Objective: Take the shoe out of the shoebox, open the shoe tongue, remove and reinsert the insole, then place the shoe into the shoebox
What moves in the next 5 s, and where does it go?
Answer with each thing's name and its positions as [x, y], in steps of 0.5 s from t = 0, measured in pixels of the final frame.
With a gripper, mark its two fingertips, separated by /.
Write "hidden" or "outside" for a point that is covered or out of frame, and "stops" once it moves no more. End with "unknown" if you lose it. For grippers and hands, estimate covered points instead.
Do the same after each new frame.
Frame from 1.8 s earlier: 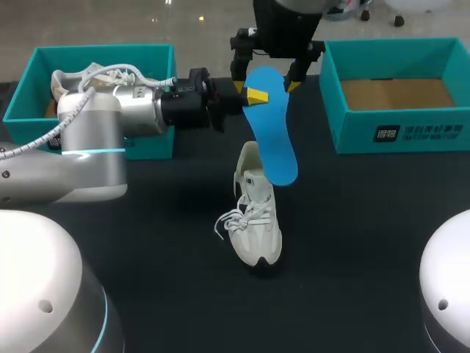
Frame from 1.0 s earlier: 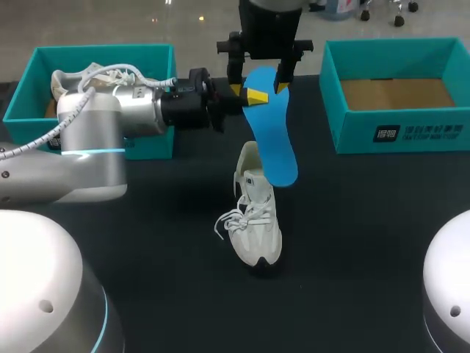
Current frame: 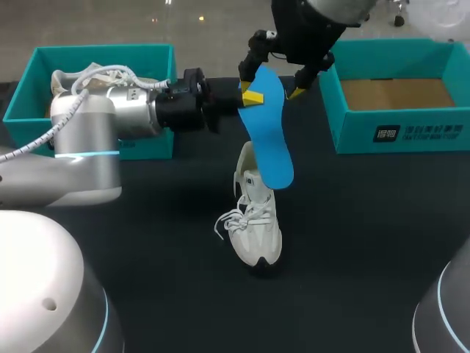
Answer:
blue and black insole: [266, 125] [264, 125] [260, 124] [256, 123] [253, 117] [251, 108] [248, 99] [248, 91] [248, 85] [247, 90] [249, 92]
left gripper: [264, 99]/[261, 102] [261, 99]/[259, 102] [258, 97]/[256, 101] [254, 96]/[253, 100] [251, 94]/[250, 98] [249, 91]/[248, 95] [247, 89]/[246, 92] [247, 88]/[247, 92] [249, 88]/[248, 92] [250, 89]/[250, 94] [250, 93]/[250, 96]
right gripper: [243, 93]/[289, 99] [258, 93]/[297, 104] [273, 91]/[301, 111] [288, 88]/[305, 117] [295, 88]/[306, 120] [296, 88]/[305, 121] stops

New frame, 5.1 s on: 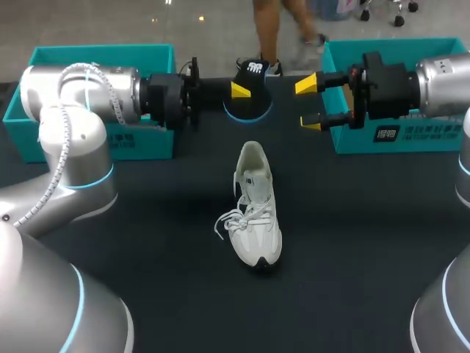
blue and black insole: [249, 93] [252, 97] [260, 98] [268, 96] [269, 97] [271, 98] [267, 91] [263, 84] [258, 77] [252, 70] [247, 63]
left gripper: [250, 93]/[250, 97] [254, 100]/[253, 103] [262, 101]/[261, 104] [268, 99]/[267, 106] [264, 93]/[259, 116] [258, 87]/[251, 126] [221, 88]/[213, 122] [183, 89]/[175, 119] [162, 89]/[154, 117] [154, 89]/[145, 115] [147, 90]/[137, 114]
right gripper: [295, 89]/[301, 123] [288, 88]/[294, 121] [275, 96]/[278, 114] [270, 101]/[273, 112] [271, 105]/[274, 112] [272, 108]/[274, 112] [268, 104]/[270, 107] [264, 100]/[265, 103] [258, 95]/[259, 99] [251, 91]/[252, 95] [246, 87]/[247, 91]

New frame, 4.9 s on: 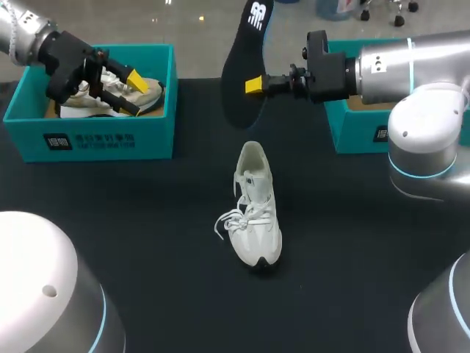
blue and black insole: [247, 64] [250, 60] [256, 68] [257, 78] [260, 85] [258, 101] [256, 104] [254, 106] [246, 111] [247, 112] [253, 116]
right gripper: [245, 88]/[247, 91] [249, 87]/[250, 91] [256, 92]/[258, 96] [258, 101]/[258, 105] [260, 111]/[261, 115] [260, 127]/[261, 131] [258, 130]/[258, 134] [255, 133]/[256, 137] [248, 138]/[249, 142] [249, 138]/[250, 142] [254, 141]/[255, 145]

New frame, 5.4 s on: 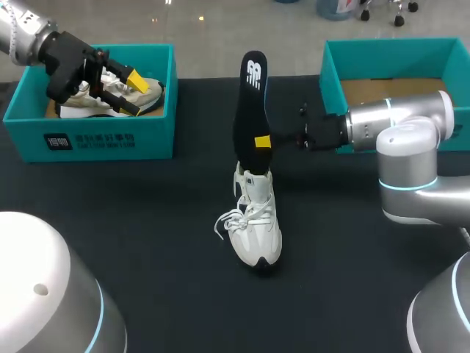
blue and black insole: [253, 117] [253, 123] [252, 135] [252, 142] [252, 143] [251, 143] [251, 153] [251, 160] [251, 161] [251, 169] [251, 178]
right gripper: [255, 143]/[256, 146] [255, 149]/[256, 152] [254, 160]/[255, 163] [254, 168]/[255, 170] [253, 164]/[254, 166] [251, 159]/[252, 162] [251, 167]/[252, 170] [249, 168]/[250, 170] [245, 160]/[247, 162] [244, 160]/[245, 163] [243, 164]/[244, 166]

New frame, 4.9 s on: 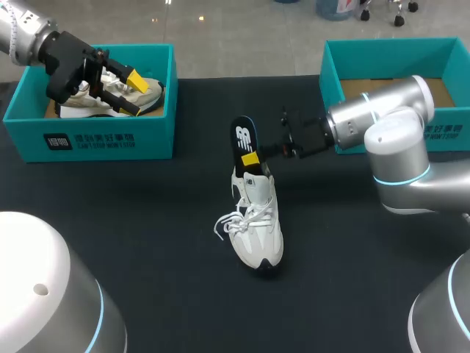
blue and black insole: [251, 175] [252, 190] [253, 190] [254, 196] [255, 203] [256, 206] stops
right gripper: [242, 161]/[244, 163] [244, 175]/[245, 177] [241, 169]/[244, 169] [241, 170]/[242, 171] [241, 176]/[242, 177] [241, 177]/[243, 177] [241, 177]/[244, 176] [239, 174]/[242, 170] [234, 165]/[238, 156] [235, 156]/[238, 149] [239, 147]/[240, 149]

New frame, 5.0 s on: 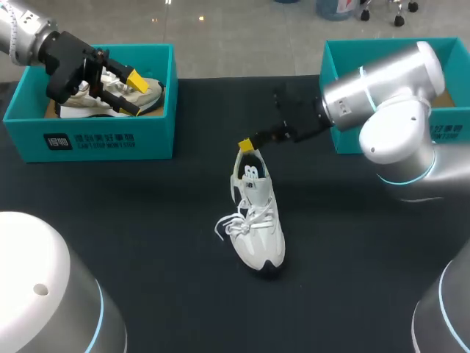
right gripper: [239, 147]/[240, 149] [243, 146]/[244, 148] [247, 146]/[249, 147] [249, 152]/[251, 153] [250, 163]/[252, 163] [249, 172]/[252, 172] [249, 180]/[252, 180] [251, 185]/[254, 185] [249, 191]/[253, 191] [250, 182]/[254, 182] [245, 188]/[248, 188]

